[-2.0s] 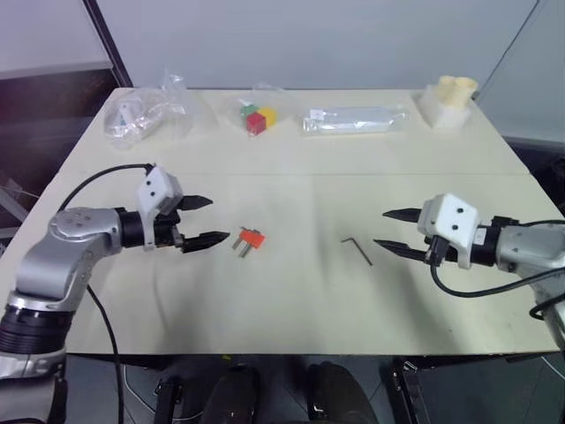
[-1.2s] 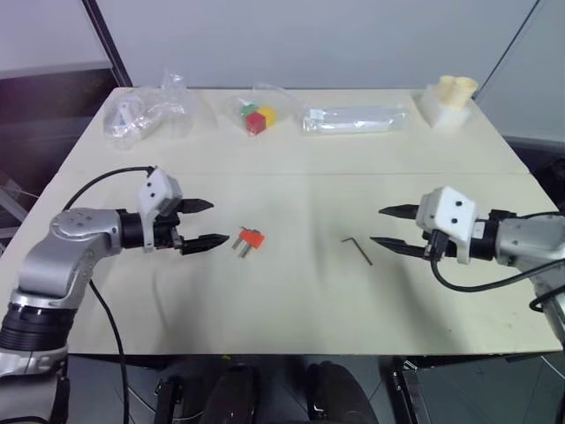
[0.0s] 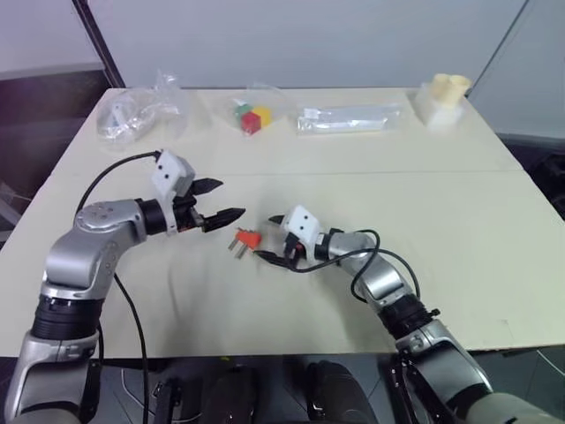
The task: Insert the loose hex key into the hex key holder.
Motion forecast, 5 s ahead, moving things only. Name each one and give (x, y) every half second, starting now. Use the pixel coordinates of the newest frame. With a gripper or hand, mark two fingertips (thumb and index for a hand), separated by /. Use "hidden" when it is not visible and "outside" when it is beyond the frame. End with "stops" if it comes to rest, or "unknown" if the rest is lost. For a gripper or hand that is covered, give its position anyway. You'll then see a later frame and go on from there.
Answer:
orange hex key holder: (246, 240) (244, 241) (244, 241) (247, 238) (261, 223) (275, 208) (263, 204) (252, 220) stops
left gripper: (223, 183)/(246, 209) (222, 186)/(245, 213) (220, 190)/(244, 217) (220, 193)/(243, 220) (218, 192)/(242, 218) (216, 192)/(241, 216) (234, 187)/(255, 214) (251, 197)/(265, 227) (253, 200)/(267, 231) (252, 201)/(265, 234) (254, 205)/(265, 230)
right gripper: (268, 219)/(253, 252) (265, 223)/(249, 254) (262, 224)/(245, 255) (261, 222)/(246, 252) (272, 212)/(262, 234) (283, 202)/(278, 216) (271, 199)/(273, 209) (258, 215)/(263, 225) (261, 220)/(267, 231) (259, 218)/(265, 231) (261, 214)/(267, 231)

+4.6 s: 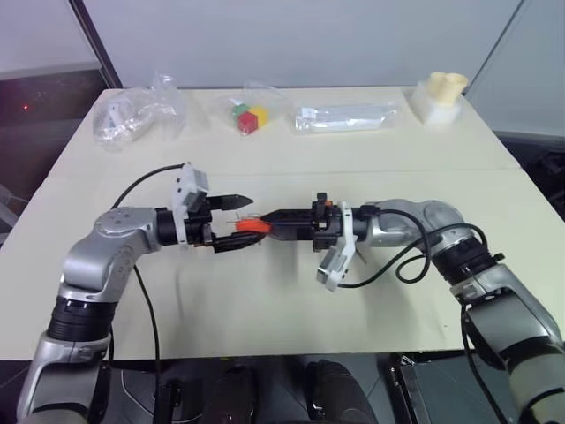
orange hex key holder: (252, 226) (254, 222) (255, 218) (256, 215) (255, 215) (259, 218) (258, 219) (257, 218) (259, 218) stops
metal hex key: (354, 247) (354, 247) (354, 247) (354, 247) (354, 247) (356, 246) (360, 245) (362, 245) (361, 243) (352, 225) (335, 189)
left gripper: (253, 201)/(266, 234) (255, 205)/(265, 229) (256, 210)/(264, 225) (256, 212)/(263, 222) (255, 211)/(262, 221) (259, 214)/(266, 224) (258, 214)/(265, 225) (257, 214)/(265, 224) (259, 214)/(266, 224) stops
right gripper: (259, 218)/(265, 231) (261, 212)/(268, 231) (263, 207)/(270, 231) (279, 198)/(284, 229) (340, 187)/(332, 226) (355, 213)/(344, 240) (355, 231)/(350, 244) (352, 237)/(349, 243) (347, 239)/(344, 244) (340, 223)/(336, 227) (328, 185)/(325, 189)

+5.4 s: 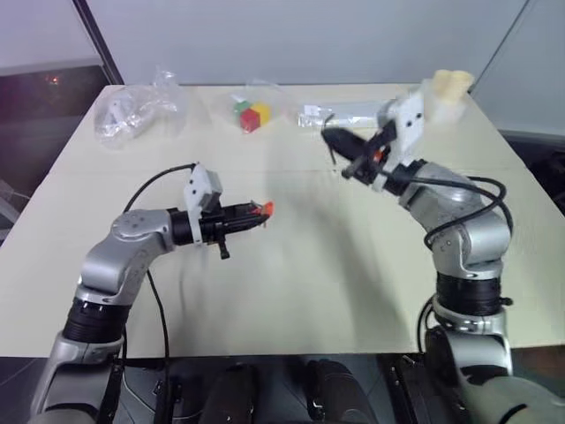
orange hex key holder: (263, 211) (270, 191) (268, 187) (269, 186) (270, 184) (270, 183) (270, 182) (271, 180) stops
metal hex key: (328, 136) (295, 115) (273, 143) (270, 151) (272, 147) (273, 143) stops
left gripper: (262, 207)/(269, 216) (269, 186)/(276, 195) (267, 183)/(275, 192) (268, 182)/(276, 190) (268, 180)/(276, 188) (268, 179)/(276, 187) (268, 178)/(276, 186) (268, 175)/(276, 184) stops
right gripper: (324, 129)/(321, 133) (296, 104)/(291, 109) (272, 135)/(267, 140) (269, 141)/(264, 145) (270, 137)/(266, 142) stops

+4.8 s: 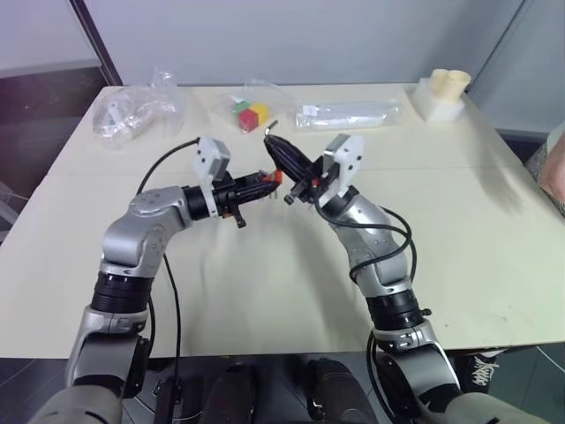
orange hex key holder: (273, 180) (267, 173) (267, 173) (265, 179) (245, 206) (219, 228) (195, 240) (165, 238) (152, 239) (148, 234) (154, 235)
metal hex key: (271, 143) (270, 141) (271, 162) (269, 177) (250, 205) (224, 228) (200, 238) (172, 237) (162, 237) (156, 235) (162, 238)
left gripper: (271, 176)/(279, 184) (266, 169)/(275, 177) (266, 169)/(275, 177) (264, 176)/(272, 183) (244, 202)/(252, 208) (225, 222)/(231, 225) (208, 229)/(215, 231) (185, 232)/(193, 235) (172, 237)/(180, 242) (163, 228)/(176, 231) (162, 204)/(184, 219)
right gripper: (268, 135)/(264, 140) (270, 132)/(265, 137) (281, 132)/(257, 152) (299, 137)/(269, 163) (309, 152)/(280, 177) (308, 163)/(280, 186) (307, 167)/(279, 190) (304, 168)/(276, 192) (303, 167)/(275, 192) (302, 165)/(275, 191) (300, 174)/(280, 204)
human hand: outside outside outside outside outside outside outside (562, 227)/(554, 223) (560, 215)/(552, 216) (530, 198)/(521, 201) (513, 194)/(506, 192)

